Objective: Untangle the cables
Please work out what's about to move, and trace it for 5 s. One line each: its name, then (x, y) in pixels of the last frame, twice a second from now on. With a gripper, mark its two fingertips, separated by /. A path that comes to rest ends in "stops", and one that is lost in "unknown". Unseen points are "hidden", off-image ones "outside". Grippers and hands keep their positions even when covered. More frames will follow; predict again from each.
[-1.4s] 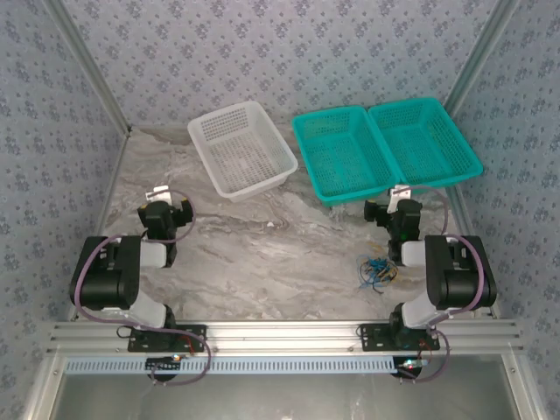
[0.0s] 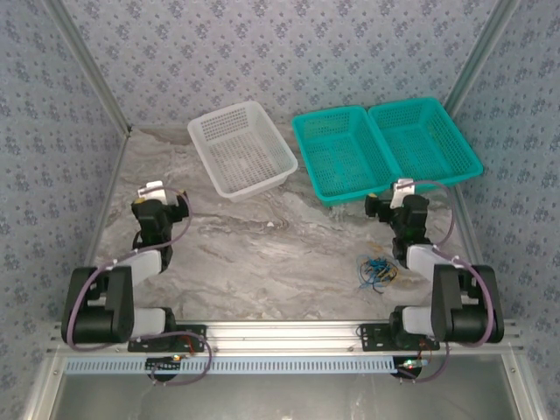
thin blue cable: (373, 273) (373, 273) (373, 273) (372, 274) (360, 272) (331, 257) (310, 246) (302, 241) (293, 236) stops
thin black cable: (380, 274) (380, 274) (380, 274) (379, 274) (364, 270) (332, 254) (313, 243) (307, 239) (301, 235) (307, 240) (313, 244)
thin yellow cable: (386, 273) (386, 273) (386, 273) (386, 273) (372, 270) (340, 254) (320, 243) (312, 239) (304, 234) (311, 240) (317, 245)
blue and black cable bundle: (377, 270) (377, 270) (377, 270) (376, 270) (363, 268) (332, 252) (312, 241) (305, 237) (298, 233) (304, 236) (310, 240)
robot's left gripper: (146, 199)/(177, 193) (153, 197)/(180, 182) (171, 219)/(193, 201) (181, 210)/(205, 197) (188, 210)/(211, 197) (209, 213)/(230, 200) (248, 232)/(270, 225) (274, 228)/(284, 227) (281, 227)/(286, 227) (283, 227)/(283, 227) (273, 224)/(273, 224)
robot's right gripper: (372, 195)/(403, 195) (369, 186)/(399, 192) (366, 236)/(398, 247) (366, 259)/(396, 270) (370, 262)/(380, 266) (343, 245)/(344, 246) (314, 230)/(316, 230) (305, 225)/(306, 225) (304, 224)/(305, 224) (305, 225)/(307, 226) (313, 228)/(315, 229)

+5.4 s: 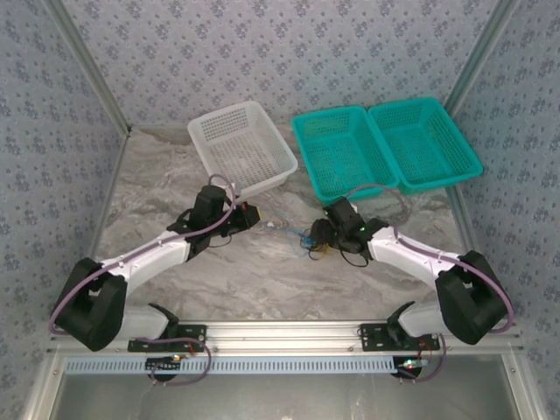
thin blue cable: (294, 234) (294, 235) (293, 235) (289, 234) (267, 192) (238, 170) (234, 169) (230, 168) (228, 171) stops
robot's left gripper: (260, 214)/(260, 214) (266, 217)/(266, 217) (269, 211)/(269, 211) (266, 208)/(266, 208) (243, 177)/(243, 177) (219, 153)/(219, 153) (222, 142)/(222, 142) (221, 144)/(221, 144) (206, 154)/(234, 144) (220, 175)/(249, 171) (259, 204)/(284, 208)
robot's right gripper: (317, 232)/(338, 238) (287, 231)/(313, 226) (270, 224)/(282, 213) (270, 218)/(275, 213) (293, 227)/(300, 225) (306, 232)/(315, 230) (296, 216)/(326, 213) (307, 216)/(337, 218) (317, 222)/(348, 226) (323, 222)/(354, 228) (325, 226)/(355, 234)

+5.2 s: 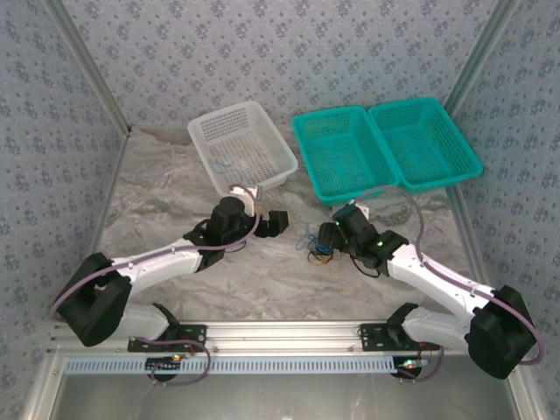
thin black cable: (319, 252) (319, 252) (319, 252) (319, 252) (324, 249) (318, 246) (312, 243) (309, 240) (311, 234) (313, 228) (311, 211)
thin yellow cable: (322, 256) (321, 256) (321, 256) (321, 256) (326, 251) (320, 248) (314, 244) (310, 241) (311, 238) (313, 234) (313, 223)
blue and black cable bundle: (316, 245) (315, 243) (315, 242) (315, 242) (325, 239) (319, 238) (313, 236) (310, 234) (311, 232) (313, 225) (311, 212)
robot's left gripper: (261, 209)/(286, 213) (272, 216)/(297, 220) (274, 217)/(299, 220) (274, 219)/(299, 222) (277, 219)/(299, 221) (299, 218)/(312, 237) (311, 217)/(314, 239) (315, 229)/(315, 235) (313, 222)/(313, 223) (310, 216)/(312, 219) (296, 223)/(308, 236)
robot's right gripper: (325, 232)/(352, 238) (331, 248)/(345, 250) (325, 250)/(334, 249) (327, 250)/(333, 250) (331, 247)/(332, 246) (320, 237)/(320, 237) (315, 234)/(315, 234) (315, 229)/(316, 229) (317, 222)/(317, 221) (320, 209)/(321, 209) (319, 191)/(320, 191)

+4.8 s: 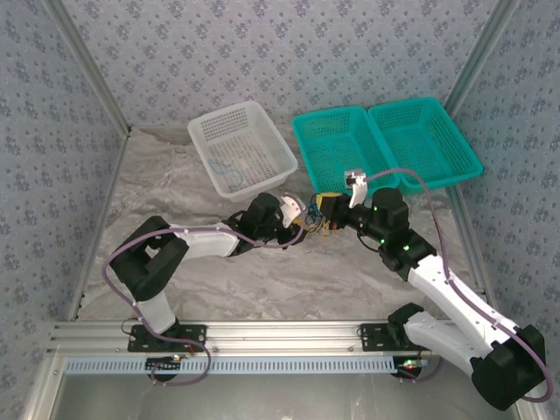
thin black cable: (314, 214) (305, 205) (304, 207) hidden hidden hidden (309, 191) (328, 174) (343, 161) stops
thin yellow cable: (317, 225) (306, 220) (304, 222) (302, 226) (301, 227) (302, 226) (300, 226) (296, 225) (293, 225) stops
blue and black cable bundle: (314, 214) (305, 208) (304, 211) (301, 219) (301, 220) (305, 217) (306, 216) (304, 216) (302, 216) (299, 217) (297, 217)
robot's left gripper: (302, 224)/(307, 230) (283, 222)/(300, 242) (292, 195)/(313, 217) (299, 187)/(320, 206) (307, 182)/(320, 192) (302, 195)/(309, 200) (293, 206)/(302, 210) (289, 212)/(299, 216) (285, 218)/(293, 221) (269, 212)/(293, 220) (243, 207)/(270, 208)
robot's right gripper: (318, 197)/(319, 197) (318, 193)/(319, 192) (316, 196)/(317, 196) (316, 195)/(316, 195) (316, 193)/(316, 193) (317, 191)/(317, 191) (325, 178)/(326, 178) (332, 170)/(333, 170) (352, 149)/(352, 148) (353, 140)/(353, 140) (356, 120)/(357, 120)

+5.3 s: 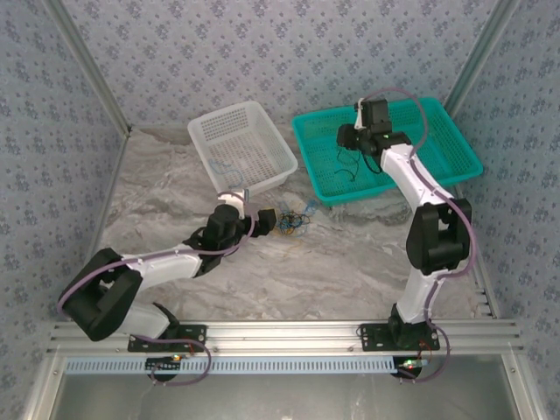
thin black cable: (347, 162) (332, 165) stops
robot's left gripper: (245, 209)/(271, 210) (253, 204)/(279, 203) (252, 218)/(279, 210) (252, 241)/(276, 233) (263, 237)/(276, 230) (257, 240)/(269, 230) (266, 232)/(274, 225) (267, 233)/(273, 228) (267, 235)/(271, 231) (275, 228)/(275, 228) (289, 217)/(289, 217)
robot's right gripper: (343, 134)/(354, 136) (345, 154)/(375, 161) (349, 188)/(379, 195) (353, 190)/(382, 197) (347, 184)/(374, 191) (347, 184)/(374, 191) (347, 184)/(374, 191) (347, 185)/(374, 193) (347, 185)/(374, 193) (341, 188)/(367, 194) (316, 206)/(342, 200)

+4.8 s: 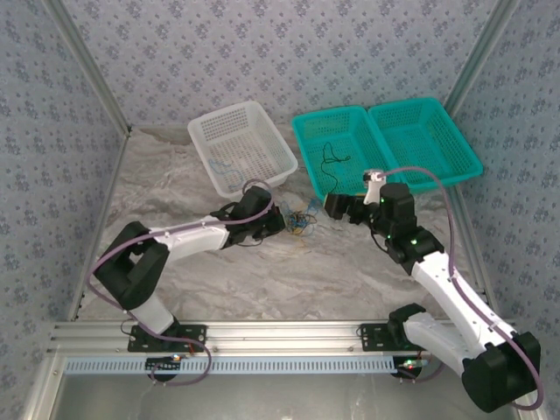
thin yellow cable: (295, 225) (293, 223) (292, 222) (290, 224) (287, 226) (279, 215) (267, 205) (245, 202) (227, 204) hidden hidden
blue and black cable bundle: (300, 218) (298, 222) (296, 225) (295, 230) (295, 234) (296, 234) (298, 234) (302, 231) (300, 228) (307, 230) (311, 231)
robot's left gripper: (282, 224)/(282, 224) (294, 214)/(294, 214) (287, 202)/(287, 202) (290, 199)/(290, 199) (283, 194)/(283, 194) (262, 181)/(262, 181) (232, 175)/(232, 175) (196, 174)/(196, 174) (144, 176)/(144, 176) (77, 179)/(77, 179) (84, 172)/(84, 172)
robot's right gripper: (328, 196)/(355, 197) (297, 218)/(321, 203) (281, 215)/(300, 195) (281, 214)/(295, 200) (287, 209)/(292, 206) (295, 220)/(298, 217) (295, 223)/(299, 221) (298, 228)/(303, 225) (301, 230)/(307, 227) (309, 229)/(315, 227) (307, 231)/(322, 225)

